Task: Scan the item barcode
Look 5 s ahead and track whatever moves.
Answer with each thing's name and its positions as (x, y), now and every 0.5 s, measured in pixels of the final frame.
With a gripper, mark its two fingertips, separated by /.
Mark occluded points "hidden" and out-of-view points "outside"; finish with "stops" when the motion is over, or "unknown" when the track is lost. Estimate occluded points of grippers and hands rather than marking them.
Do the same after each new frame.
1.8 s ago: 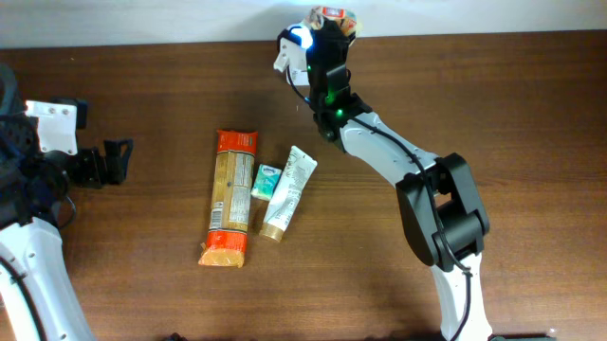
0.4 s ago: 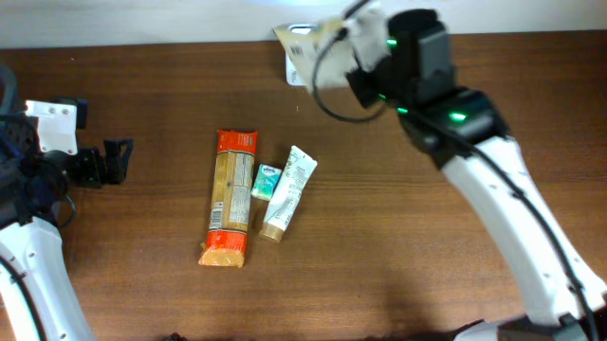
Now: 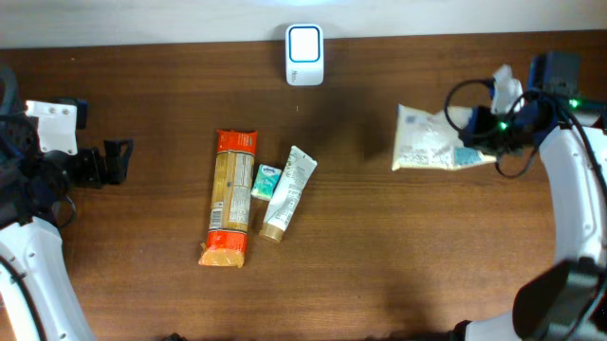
cream printed pouch: (438, 139) (433, 170) (414, 161) stops
white tube with gold cap: (288, 192) (288, 192) (288, 192) (288, 192) (284, 192) (292, 191) (321, 152) (321, 152) (321, 152) (336, 173) (336, 173)
robot's right gripper: (458, 133)/(458, 133) (457, 160)/(474, 169) (450, 138)/(465, 147) (290, 179)/(315, 181) (284, 197)/(298, 197) (306, 188)/(307, 188) (319, 153)/(319, 151) (275, 132)/(286, 119) (276, 119)/(282, 118) (302, 193)/(306, 193) (338, 146)/(369, 135)

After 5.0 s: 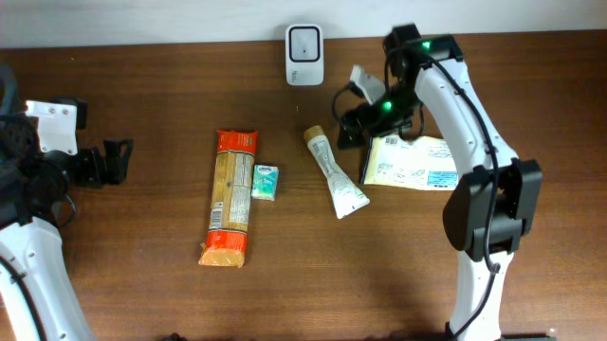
white tube with gold cap: (336, 173) (336, 173) (331, 174) (333, 126) (336, 87) (330, 40) (327, 19) (328, 33) (329, 39) (332, 65) (339, 130)
robot's right gripper: (338, 146)/(369, 135) (325, 182)/(345, 169) (331, 181)/(331, 181) (331, 123)/(332, 123) (337, 110)/(337, 110) (339, 14)/(339, 13) (335, 25)/(335, 25) (336, 37)/(336, 36) (336, 43)/(336, 42) (334, 47)/(335, 47) (346, 100)/(346, 100)

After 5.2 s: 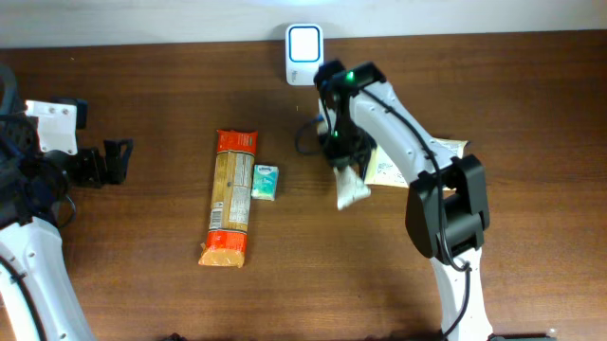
cream printed pouch: (414, 161) (444, 157) (473, 153) (485, 152) stops
white tube with gold cap: (341, 156) (379, 158) (416, 159) (431, 160) stops
small teal tissue pack: (265, 182) (265, 182) (265, 182) (265, 182) (265, 182) (271, 181) (286, 179) (295, 178) (301, 156) (314, 113) (320, 103)
robot's right gripper: (342, 166)/(342, 166) (378, 174)/(378, 174) (420, 170)/(435, 170) (400, 125)/(431, 127) (276, 172)/(290, 170) (263, 183)/(275, 180) (300, 180)/(317, 179) (288, 185)/(301, 183) (303, 177)/(303, 178) (320, 120)/(320, 121) (336, 83)/(337, 83)

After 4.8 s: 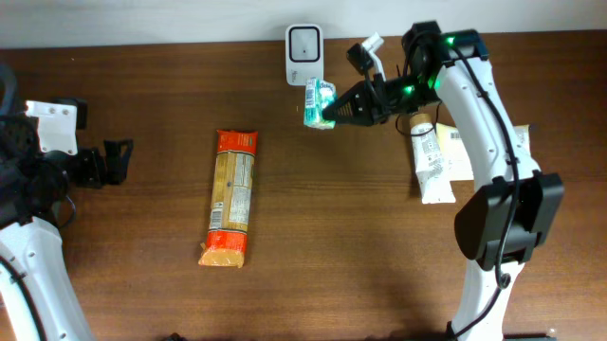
small teal tissue pack: (320, 103) hidden hidden hidden hidden (396, 159) (407, 173) stops
orange spaghetti packet: (230, 198) (230, 198) (230, 198) (230, 198) (230, 198) (230, 198) (230, 198) (230, 198) (223, 196) (280, 191) (293, 195)
robot's right gripper: (325, 114)/(325, 114) (333, 13)/(333, 13) (321, 33)/(321, 33) (321, 36)/(321, 36) (312, 57)/(312, 56) (400, 162)/(400, 161) (392, 154)/(432, 153) (247, 185)/(271, 184) (225, 192)/(240, 190) (260, 194)/(260, 194) (275, 209)/(288, 195)

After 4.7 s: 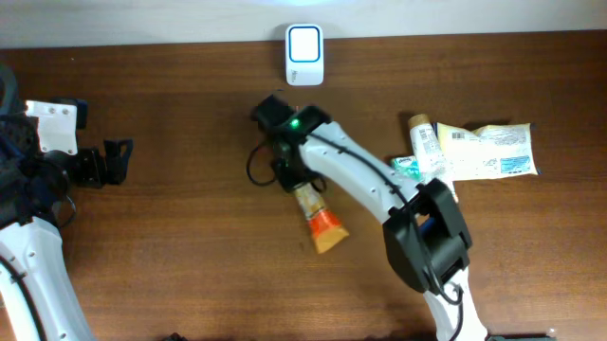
orange spaghetti packet: (303, 189) (287, 199) (272, 209) (272, 209) (272, 201) (290, 200) (294, 199) (297, 199) (301, 188) (304, 140) (389, 67)
robot's right gripper: (299, 178)/(299, 178) (265, 228)/(289, 200) (250, 220)/(272, 198) (249, 224)/(266, 192) (265, 193)/(265, 192) (286, 186)/(287, 186) (300, 195)/(319, 188) (307, 210)/(324, 205) (308, 205)/(309, 205) (316, 149)/(316, 149) (398, 88)/(398, 88)

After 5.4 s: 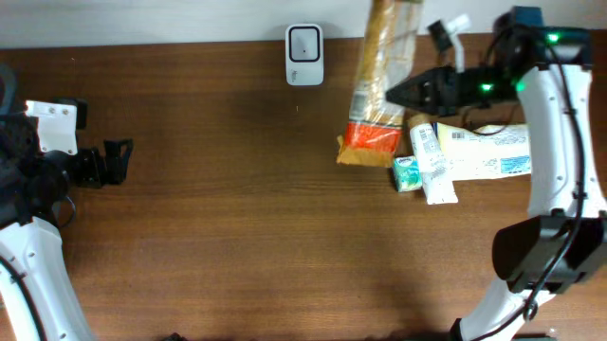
orange spaghetti packet: (384, 68) (349, 132) (338, 155) (331, 161) (330, 161) (298, 188) (284, 204) (302, 198) (300, 201) (298, 205) (293, 208)
robot's right gripper: (386, 96)/(386, 96) (343, 58)/(343, 58) (328, 133)/(342, 114) (313, 149)/(322, 125) (317, 158)/(324, 140) (296, 173)/(296, 173) (274, 186)/(280, 183) (296, 183)/(315, 176) (291, 188)/(310, 179) (294, 190)/(311, 183) (283, 197)/(303, 177)

